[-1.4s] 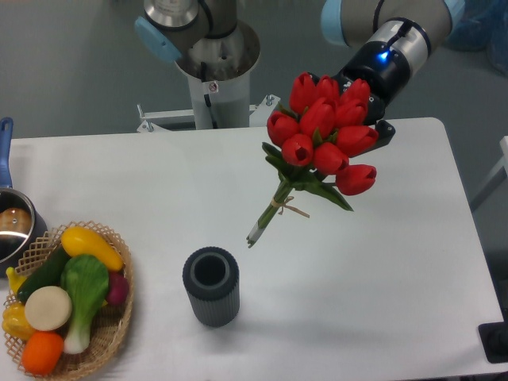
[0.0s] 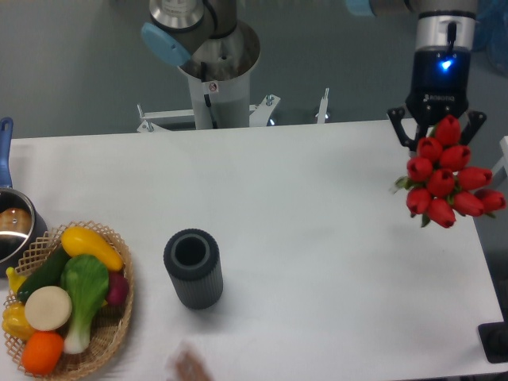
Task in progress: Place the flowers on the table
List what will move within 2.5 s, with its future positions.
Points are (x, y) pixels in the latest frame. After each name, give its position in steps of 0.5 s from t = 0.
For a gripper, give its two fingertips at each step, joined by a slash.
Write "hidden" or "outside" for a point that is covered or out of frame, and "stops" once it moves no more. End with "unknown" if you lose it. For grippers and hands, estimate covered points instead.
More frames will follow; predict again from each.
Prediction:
red tulip bouquet: (446, 179) (412, 215) (380, 240) (354, 255) (341, 265) (337, 270)
gripper: (437, 173)/(415, 171) (425, 196)/(406, 194) (394, 224)/(378, 219) (361, 245)/(346, 238) (349, 252)/(335, 244) (375, 257)/(336, 238)

